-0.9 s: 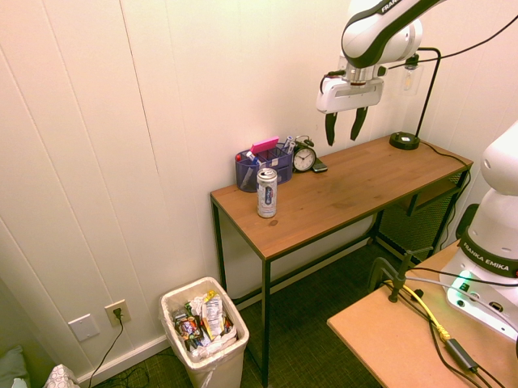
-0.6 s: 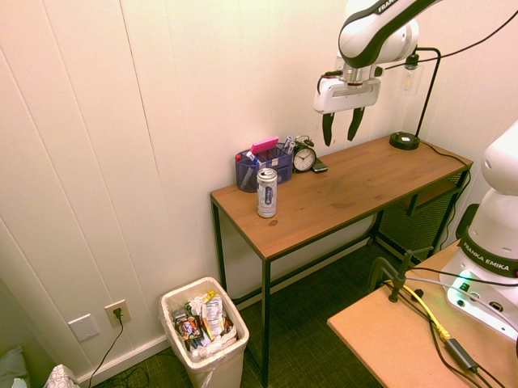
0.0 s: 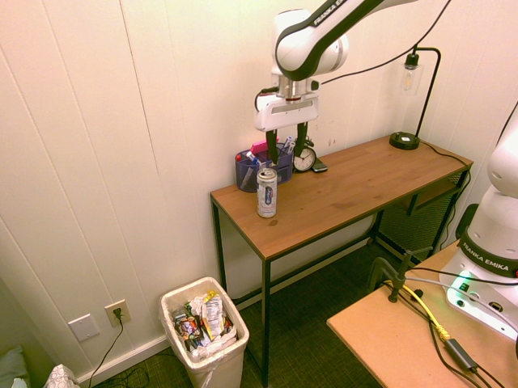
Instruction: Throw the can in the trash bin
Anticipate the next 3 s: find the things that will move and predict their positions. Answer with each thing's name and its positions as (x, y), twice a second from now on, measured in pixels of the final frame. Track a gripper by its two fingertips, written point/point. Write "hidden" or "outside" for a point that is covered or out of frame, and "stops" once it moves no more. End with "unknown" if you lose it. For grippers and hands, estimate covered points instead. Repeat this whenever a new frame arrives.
silver drink can: (267, 193) (267, 193) (267, 193) (251, 185) (234, 177) (224, 236) (213, 307)
robot gripper: (275, 164)/(297, 158) (257, 184)/(279, 176) (257, 184)/(279, 176) (241, 177)/(263, 170) (226, 171)/(246, 163) (208, 181)/(229, 172) (189, 193)/(212, 183)

